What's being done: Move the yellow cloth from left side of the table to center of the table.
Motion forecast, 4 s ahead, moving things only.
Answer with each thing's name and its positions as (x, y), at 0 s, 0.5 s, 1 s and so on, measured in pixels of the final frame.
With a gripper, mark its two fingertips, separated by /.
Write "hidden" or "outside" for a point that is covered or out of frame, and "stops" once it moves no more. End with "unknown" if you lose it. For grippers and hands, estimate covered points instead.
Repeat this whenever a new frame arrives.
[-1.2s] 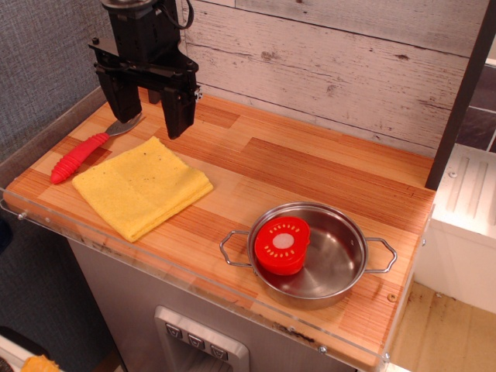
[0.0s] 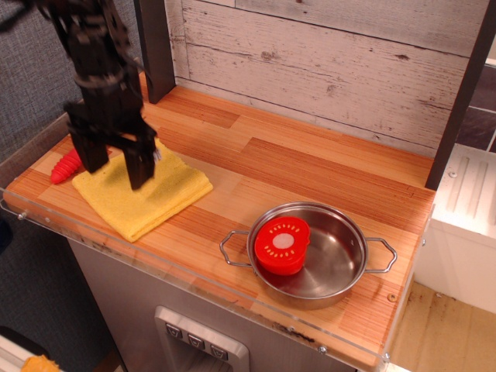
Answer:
yellow cloth: (143, 187) (143, 185) (146, 175) (165, 155) (192, 135) (216, 129) (246, 145) (258, 149) (266, 151)
black robot gripper: (95, 169)/(139, 188) (117, 185)/(156, 204) (121, 176)/(159, 193) (141, 157)/(181, 172) (168, 139)/(211, 149) (193, 135)/(236, 142) (222, 146)/(267, 156) (209, 113)/(262, 121) (184, 98)/(239, 108)

